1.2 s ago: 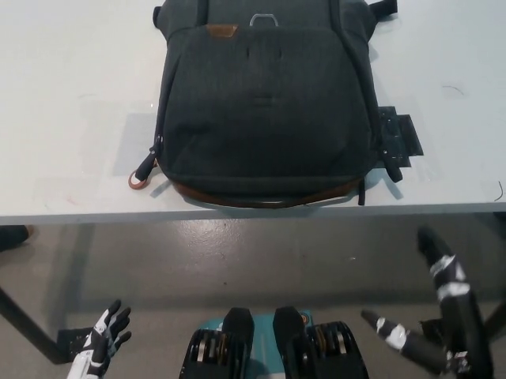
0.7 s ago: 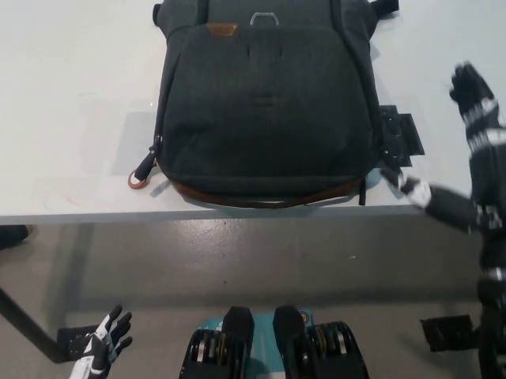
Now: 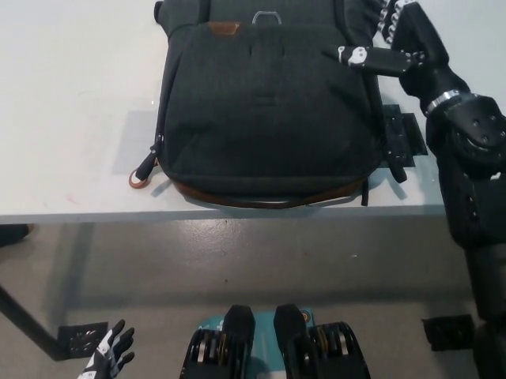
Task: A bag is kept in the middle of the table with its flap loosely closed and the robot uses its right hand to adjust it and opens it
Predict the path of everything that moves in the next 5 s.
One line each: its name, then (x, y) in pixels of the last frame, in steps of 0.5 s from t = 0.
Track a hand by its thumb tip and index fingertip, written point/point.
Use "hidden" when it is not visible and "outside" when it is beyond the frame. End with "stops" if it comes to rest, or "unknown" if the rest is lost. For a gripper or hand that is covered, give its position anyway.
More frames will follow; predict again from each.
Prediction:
dark grey backpack with flap: (269, 92) (267, 93) (263, 94) (260, 95) (262, 95) (269, 96) (282, 105) (295, 144) (299, 176) (298, 182) (299, 182)
left robot hand: (98, 352)/(123, 321) (99, 357)/(125, 324) (100, 356)/(126, 324) (100, 349)/(126, 317) (101, 342)/(127, 310) (101, 340)/(127, 309) (101, 338)/(128, 307) (101, 323)/(128, 292) (102, 304)/(129, 273) (103, 294)/(130, 263) (104, 290)/(130, 260)
right robot hand: (323, 52)/(385, 0) (319, 53)/(357, 0) (317, 61)/(346, 11) (299, 83)/(314, 38) (307, 80)/(303, 45) (335, 79)/(324, 44) (368, 133)/(362, 100) (362, 238)/(373, 160) (341, 318)/(358, 224) (361, 340)/(388, 257) (399, 340)/(447, 263)

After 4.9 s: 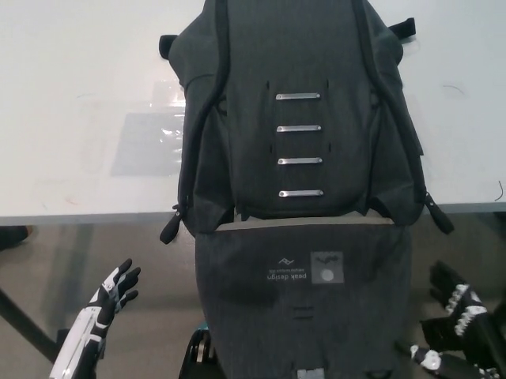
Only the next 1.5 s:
left robot hand: (104, 290)/(130, 260) (104, 295)/(130, 266) (104, 302)/(130, 273) (104, 302)/(130, 272)
right robot hand: (395, 345)/(437, 265) (395, 337)/(454, 267) (379, 346)/(432, 279) (378, 347)/(430, 280)

